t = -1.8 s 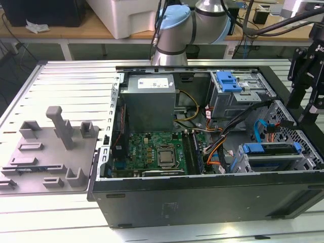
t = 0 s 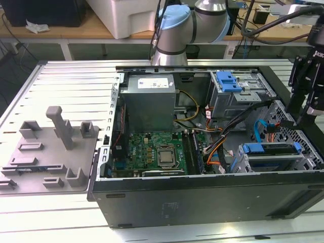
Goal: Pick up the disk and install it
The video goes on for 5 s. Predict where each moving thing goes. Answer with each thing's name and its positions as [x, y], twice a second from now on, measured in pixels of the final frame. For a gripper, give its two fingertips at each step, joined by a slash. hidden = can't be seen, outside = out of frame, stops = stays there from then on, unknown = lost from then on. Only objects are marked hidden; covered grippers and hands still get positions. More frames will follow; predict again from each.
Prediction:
gripper: [292, 112]/[304, 125] [293, 114]/[305, 124] [289, 109]/[301, 119] [288, 107]/[299, 116] [287, 109]/[297, 116] [288, 111]/[295, 117] [287, 114]/[294, 120] stops

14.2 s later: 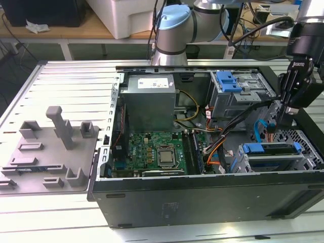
black SATA power connector: [283, 126] [283, 126] [283, 126] [282, 127] [280, 127] [279, 127] stops
gripper: [283, 124]/[285, 125] [283, 124]/[285, 125] [285, 124]/[286, 125] [283, 123]/[285, 124] [279, 123]/[280, 124] [278, 123]/[279, 125] [278, 125]/[279, 127] stops

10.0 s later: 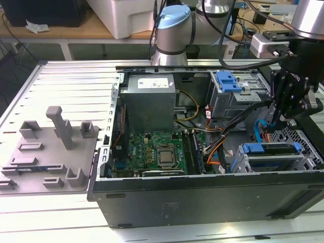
black SATA power connector: [277, 127] [278, 127] [279, 128] [280, 129] [281, 131] [282, 133] [282, 134] stops
gripper: [277, 125]/[279, 127] [277, 124]/[279, 127] [278, 126]/[280, 128] [279, 128]/[281, 130] [280, 129]/[282, 132] [281, 131]/[283, 133] [282, 133]/[284, 136] stops

